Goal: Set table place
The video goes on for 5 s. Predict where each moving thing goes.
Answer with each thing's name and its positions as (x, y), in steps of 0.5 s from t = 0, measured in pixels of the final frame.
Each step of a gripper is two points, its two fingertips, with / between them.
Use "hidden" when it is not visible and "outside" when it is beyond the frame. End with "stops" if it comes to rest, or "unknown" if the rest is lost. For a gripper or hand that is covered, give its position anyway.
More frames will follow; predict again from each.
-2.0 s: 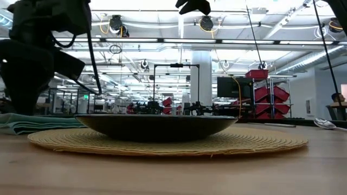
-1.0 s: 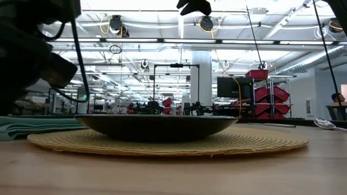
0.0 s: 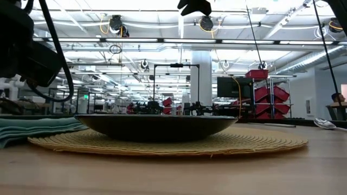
robot's left gripper: outside outside (105, 57)/(106, 57) (142, 73)/(143, 72) (175, 102)/(175, 102) (184, 113)/(184, 114) (191, 108)/(191, 107) (193, 105)/(196, 102) (175, 112)/(176, 112) (163, 108)/(163, 107) (164, 102)/(164, 101)
robot's right gripper: (179, 10)/(182, 16) (179, 10)/(182, 16) (188, 23)/(191, 26) (218, 55)/(218, 58) (211, 65)/(214, 70) (212, 77)/(214, 82) (209, 72)/(211, 77) (207, 69)/(209, 74) (219, 92)/(224, 97) (212, 108)/(218, 112) (211, 112)/(217, 116)

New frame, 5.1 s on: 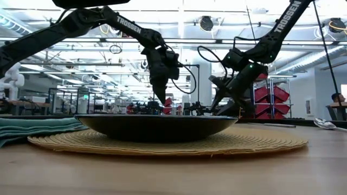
silver fork: hidden hidden hidden hidden (173, 115) hidden (185, 96) (187, 76) (189, 74) (193, 77) (200, 70)
robot's left gripper: (164, 102)/(164, 101) (163, 103)/(163, 101) (162, 103)/(162, 101) (162, 103)/(162, 101) (162, 103)/(162, 101) (161, 103)/(161, 101) (166, 87)/(164, 82) (173, 61)/(170, 52) (186, 83)/(188, 83) (196, 75)/(197, 77) (206, 66)/(208, 69)
robot's right gripper: (210, 111)/(216, 116) (201, 114)/(207, 118) (203, 120)/(206, 122) (197, 115)/(201, 118) (197, 120)/(199, 121) (193, 119)/(193, 119) (208, 101)/(208, 101) (215, 65)/(215, 65) (221, 69)/(221, 69) (224, 68)/(224, 68) (228, 63)/(228, 63)

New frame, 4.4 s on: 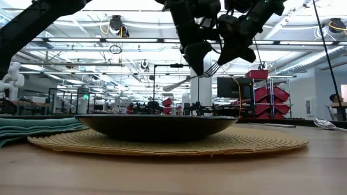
silver fork: (191, 78) (198, 71) (205, 64) (208, 60) (205, 59) (202, 59) (202, 59) (197, 58) (182, 57) (131, 52) (80, 46)
robot's left gripper: (200, 74)/(202, 76) (206, 67)/(208, 69) (210, 65)/(212, 67) (212, 61)/(214, 64) (206, 57)/(210, 61) (208, 57)/(211, 60) (210, 58)/(210, 58) (210, 59)/(210, 59) (189, 59)/(189, 59) (154, 33)/(154, 33) (116, 3)/(116, 3)
robot's right gripper: (219, 65)/(219, 65) (227, 64)/(227, 64) (234, 52)/(234, 52) (234, 50)/(234, 50) (228, 51)/(228, 51) (227, 50)/(227, 50) (227, 50)/(227, 50) (228, 44)/(231, 49) (239, 43)/(245, 49) (248, 50)/(253, 54) (248, 50)/(253, 54)

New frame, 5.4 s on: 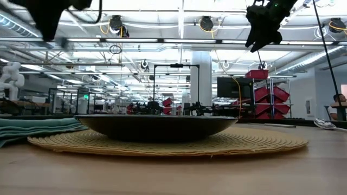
silver fork: (39, 42) (26, 89) (34, 115) (42, 117) (46, 118) stops
robot's left gripper: (50, 40)/(50, 40) (29, 91)/(29, 91) (38, 121)/(38, 121) (49, 128)/(49, 128) (46, 122)/(49, 126) (67, 62)/(69, 60) (69, 42)/(72, 38) (37, 87)/(40, 84) (34, 110)/(36, 109) (40, 117)/(42, 116) (47, 117)/(49, 116)

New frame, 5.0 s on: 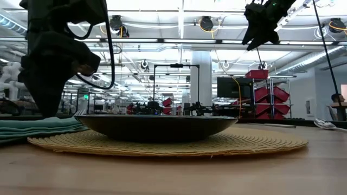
silver fork: (47, 118) (47, 118) (47, 118) (51, 117) (49, 108) (39, 102) (36, 112) (39, 118) stops
robot's left gripper: (47, 117)/(49, 116) (42, 127)/(44, 126) (39, 127)/(42, 126) (40, 126)/(40, 126) (58, 109)/(58, 109) (25, 96)/(25, 96) (27, 114)/(27, 114) (51, 93)/(51, 93) (46, 103)/(52, 101) (18, 123)/(21, 125) (11, 129)/(14, 133)
robot's right gripper: (242, 46)/(247, 51) (243, 46)/(247, 51) (243, 46)/(247, 51) (243, 46)/(247, 51) (243, 46)/(247, 51) (244, 47)/(248, 52) (244, 47)/(248, 52) (246, 52)/(250, 56) (241, 55)/(245, 59) stops

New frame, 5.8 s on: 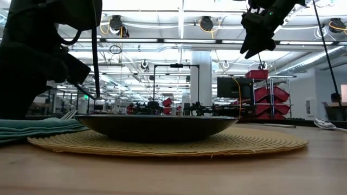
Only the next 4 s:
silver fork: (39, 118) (40, 117) (41, 108) (42, 105) (41, 110) (39, 115) (40, 117) stops
robot's left gripper: (6, 130)/(7, 132) (18, 130)/(18, 130) (27, 110)/(28, 110) (46, 105)/(47, 105) (35, 106)/(36, 106) (31, 115)/(31, 115) (33, 127)/(33, 127) (30, 127)/(35, 129) (39, 111)/(51, 113)

